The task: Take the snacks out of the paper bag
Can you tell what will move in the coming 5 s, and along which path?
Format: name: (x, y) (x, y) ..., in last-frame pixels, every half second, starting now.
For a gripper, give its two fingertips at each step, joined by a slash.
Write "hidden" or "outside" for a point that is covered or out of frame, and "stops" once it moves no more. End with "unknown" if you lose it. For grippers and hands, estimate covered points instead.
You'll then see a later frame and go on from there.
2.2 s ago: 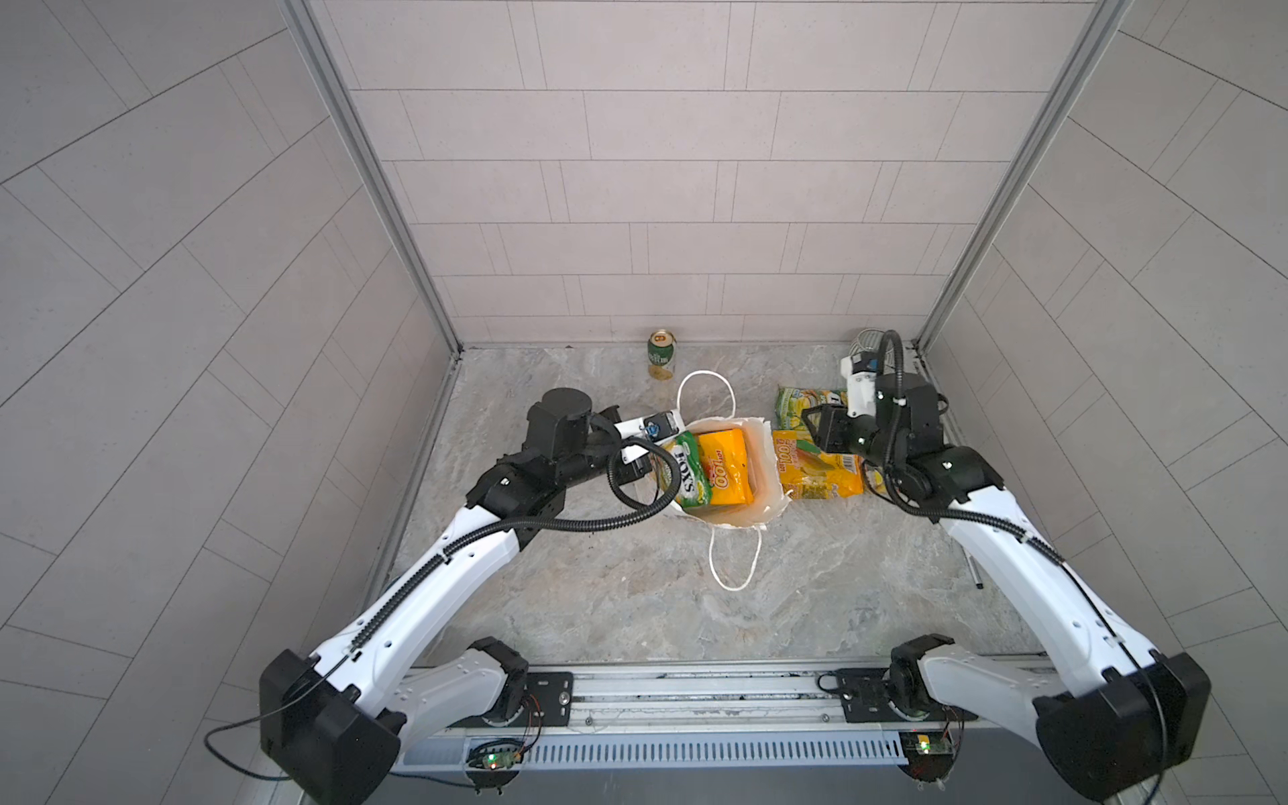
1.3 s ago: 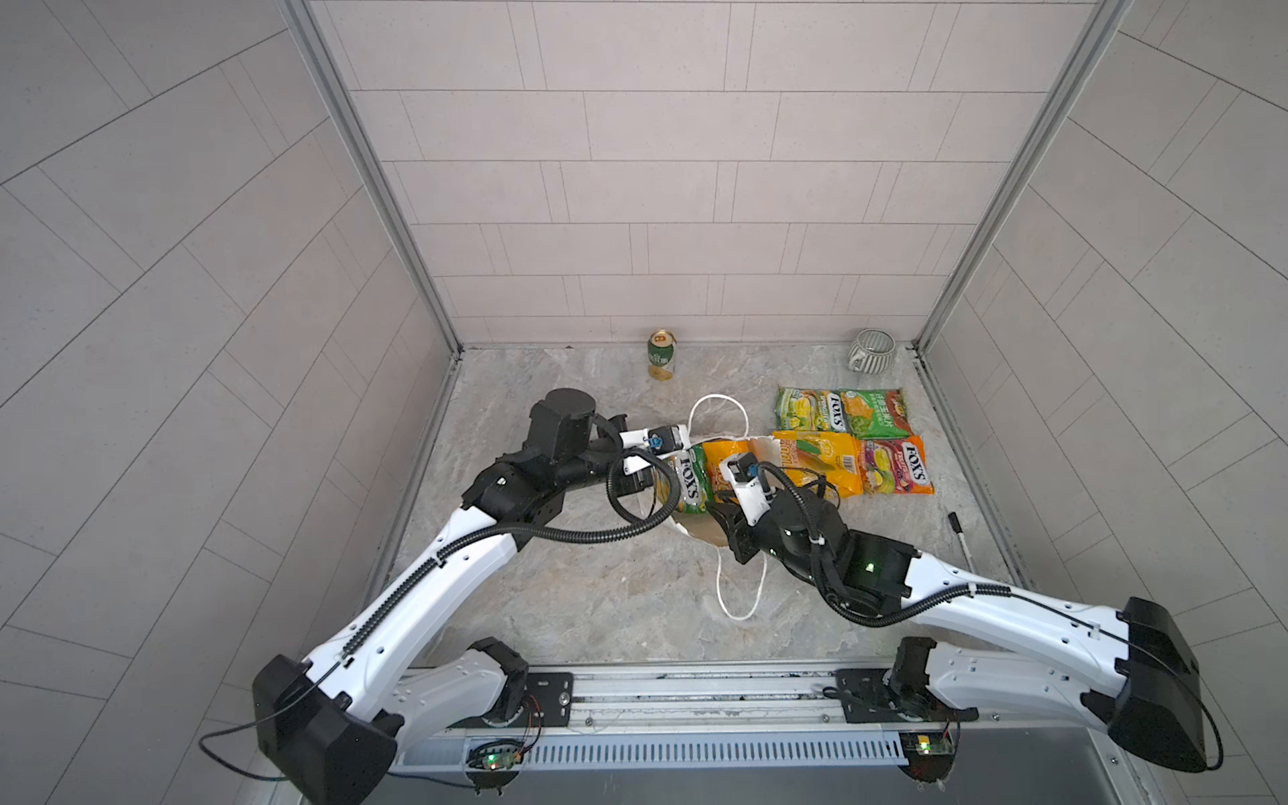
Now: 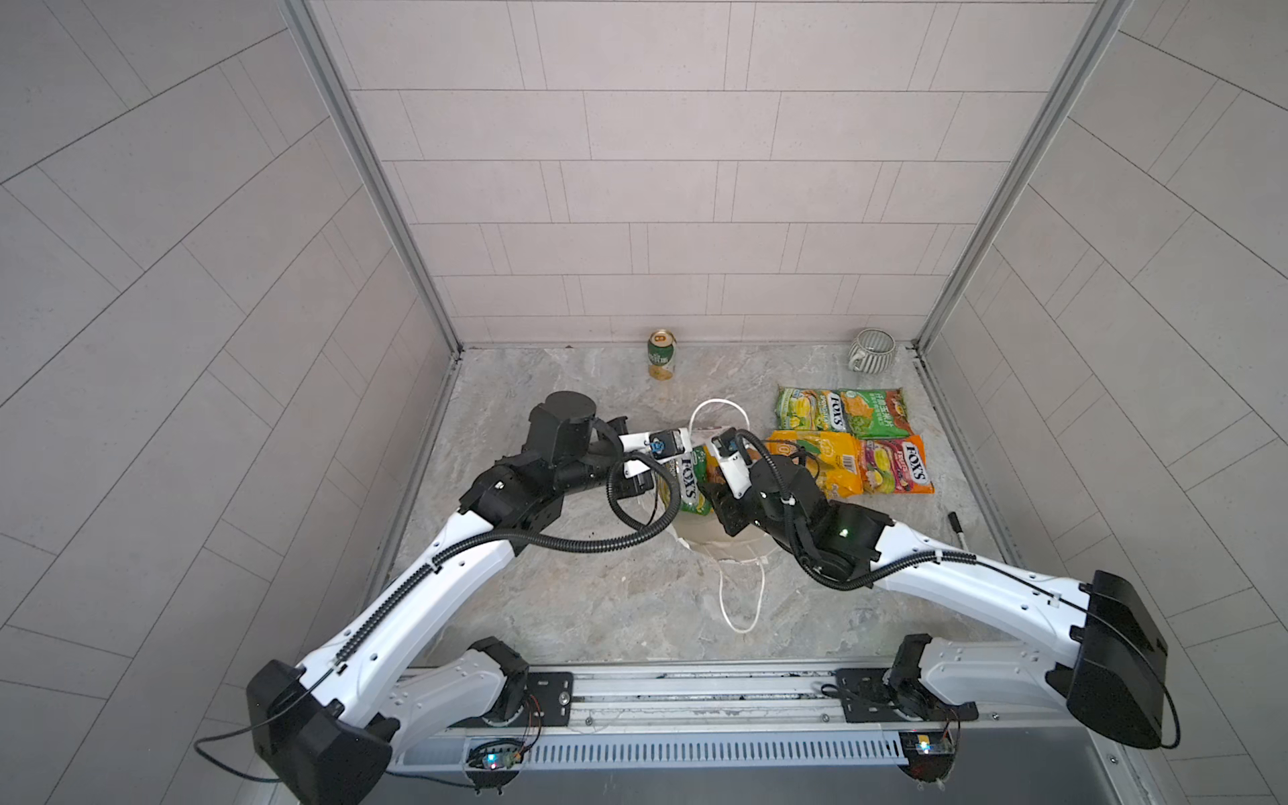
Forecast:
right gripper: (706, 507)/(708, 479) (704, 507)/(709, 479) (693, 513)/(702, 487) (688, 511)/(698, 485) (687, 510)/(699, 486) (688, 504)/(700, 481) (684, 499)/(696, 479) (682, 495)/(693, 481) (684, 491)/(689, 483) (694, 487)/(698, 481) (704, 479)/(708, 473)

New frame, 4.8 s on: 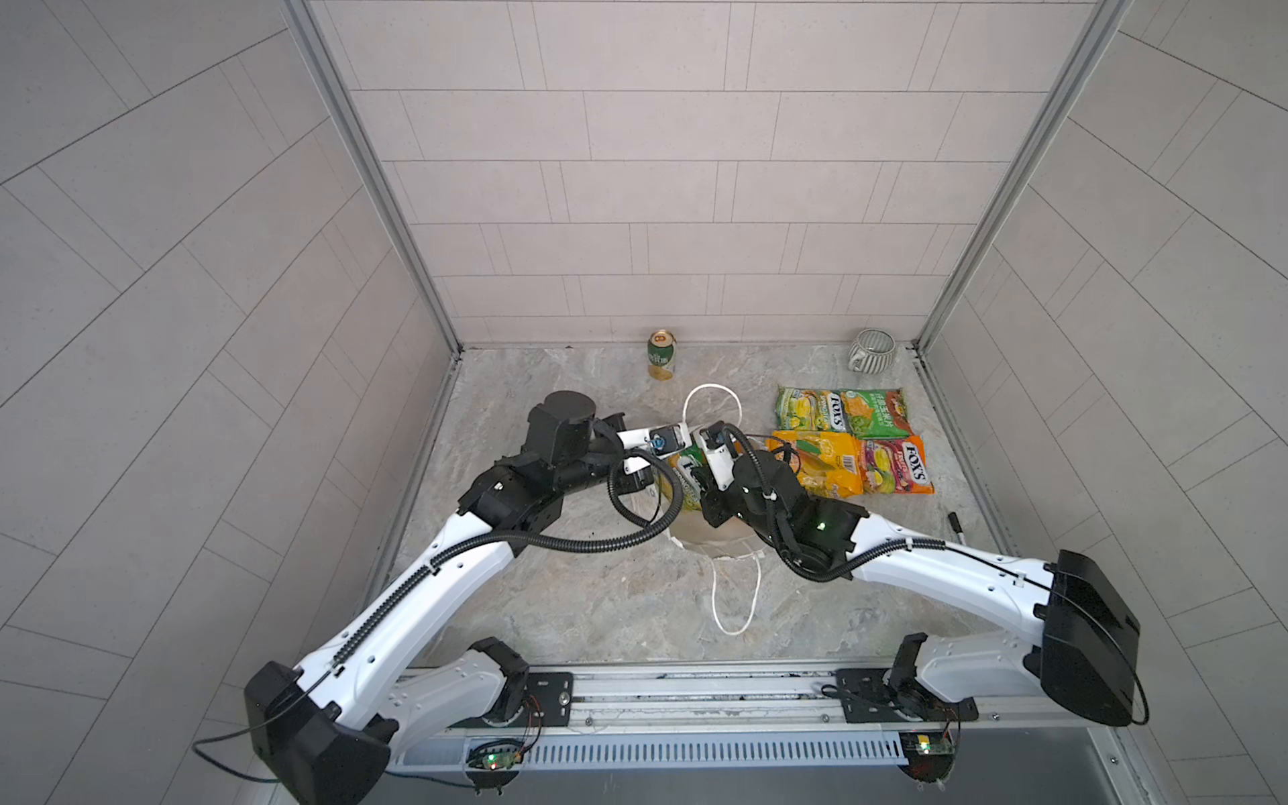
white paper bag: (717, 491) (717, 487) (712, 475) (710, 473) (707, 471) (697, 460) (677, 453) (659, 448) (658, 449) (665, 461) (673, 473)
green snack packet: (696, 475) (702, 469) (706, 465) (708, 457) (713, 448) (743, 408) (785, 383) (810, 372) (770, 389) (756, 393) (741, 398)
orange snack pouch: (710, 475) (710, 475) (710, 471) (708, 469) (708, 467) (704, 459) (685, 458) (668, 458) (667, 456) (669, 462) (672, 468)
left gripper: (666, 475)/(672, 471) (664, 467)/(670, 463) (658, 453)/(664, 449) (654, 449)/(660, 445) (652, 447)/(658, 443) (646, 439)/(652, 435) (633, 430)/(639, 426) (623, 427)/(629, 423) (626, 445)/(632, 441) (629, 456)/(635, 452) (631, 467)/(637, 463)
right gripper: (700, 483)/(704, 477) (710, 473)/(714, 467) (718, 467)/(722, 461) (724, 459)/(728, 453) (735, 447)/(739, 441) (770, 408)/(774, 402) (807, 382)/(811, 376) (825, 369)/(828, 363) (780, 383)/(782, 375) (769, 386)/(770, 378) (757, 390)/(757, 382)

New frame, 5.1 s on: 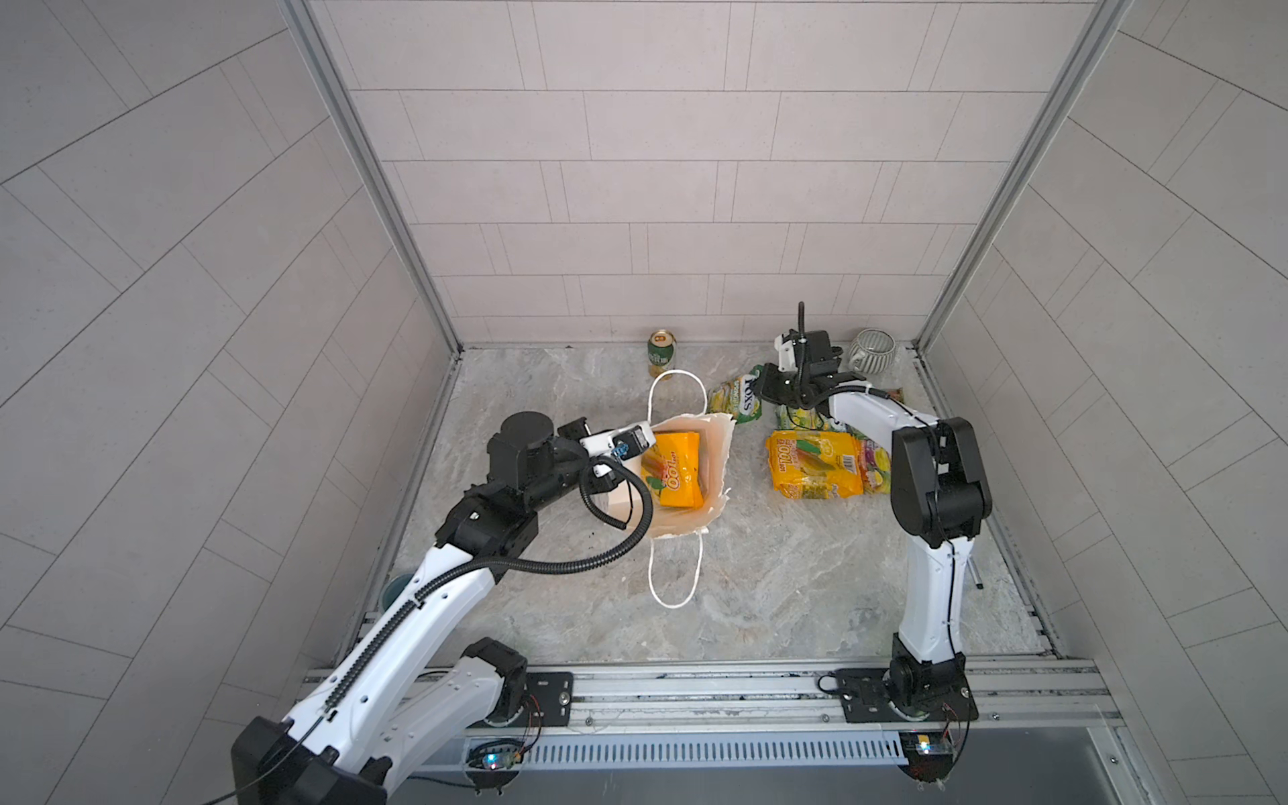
right gripper: (755, 390)/(755, 382) (762, 402)/(763, 381) (771, 376)/(771, 343) (788, 423)/(778, 389) (728, 486)/(734, 461) (662, 505)/(683, 488) (662, 503)/(677, 480) (664, 498)/(678, 474) (663, 497)/(675, 473) (657, 495)/(669, 471) (654, 510)/(667, 485)

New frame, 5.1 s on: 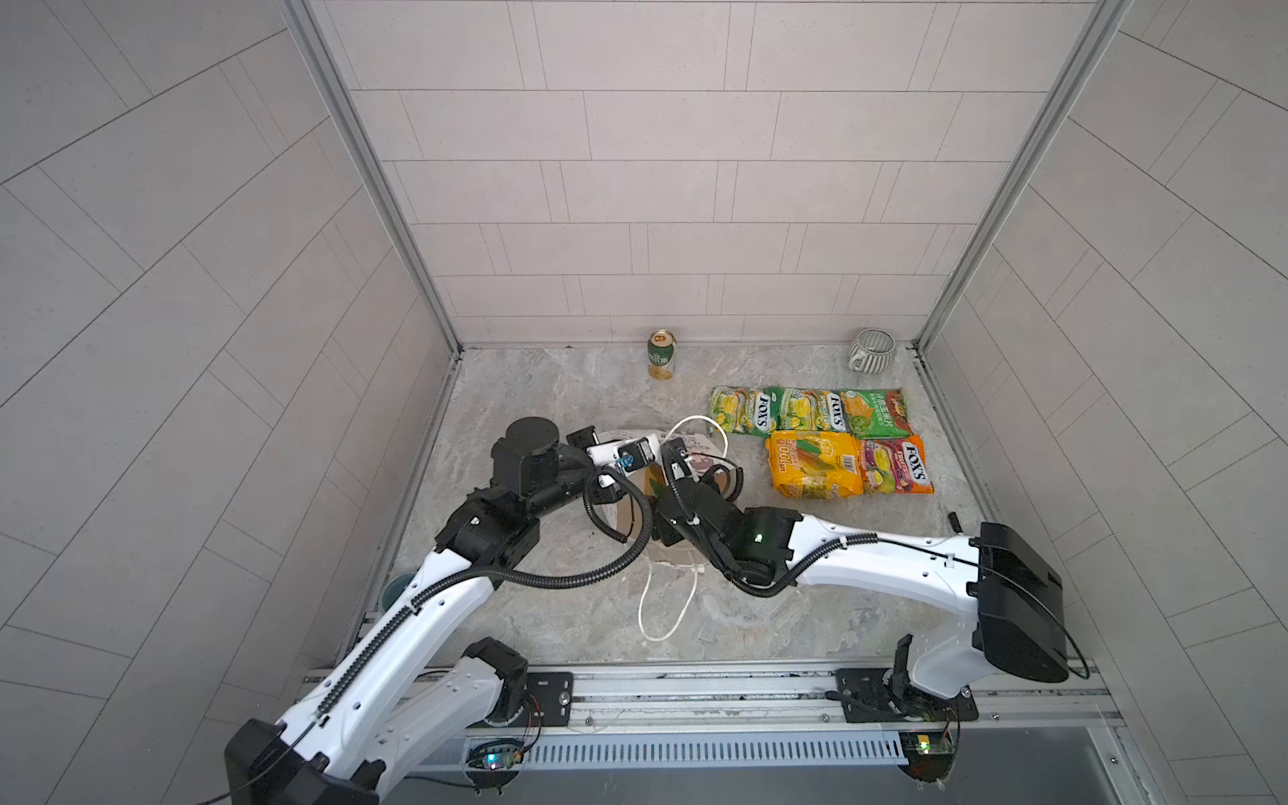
right gripper: (654, 513)/(666, 489) (650, 517)/(666, 495) (652, 506)/(668, 484) (655, 496)/(669, 475) stops

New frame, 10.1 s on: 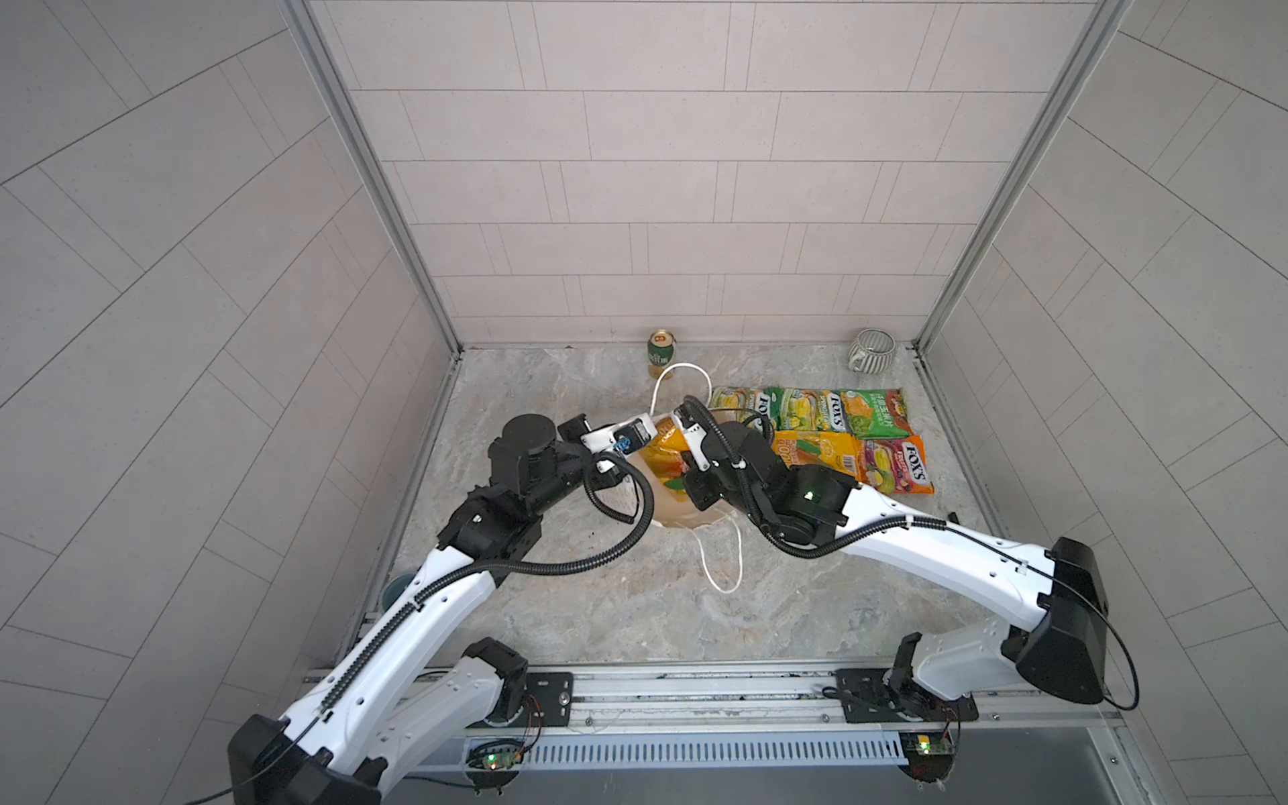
white paper bag: (688, 471) (678, 462) (668, 451) (650, 433) (567, 392) (576, 392) (598, 391) (581, 394) stops
orange snack pouch: (676, 461) (683, 454) (694, 441) (765, 402) (817, 376) (757, 421) (735, 434) (728, 450) (724, 465) (715, 464) (704, 463)
left gripper: (632, 463)/(638, 459) (631, 454)/(637, 450) (630, 441)/(636, 437) (614, 407)/(620, 402) (563, 368)/(570, 368) (561, 370)/(567, 368) (569, 382)/(576, 376) (559, 390)/(566, 384) (554, 398)/(555, 380) (550, 392)/(532, 351) (537, 384)/(515, 336)
right gripper: (680, 477)/(684, 469) (695, 461)/(699, 453) (712, 445)/(717, 439) (783, 411)/(787, 405) (829, 376)/(835, 370) (763, 419)/(767, 411) (744, 429)/(748, 421) (734, 442)/(738, 434) (729, 453)/(733, 445) (722, 452)/(729, 439) (718, 457)/(731, 435)

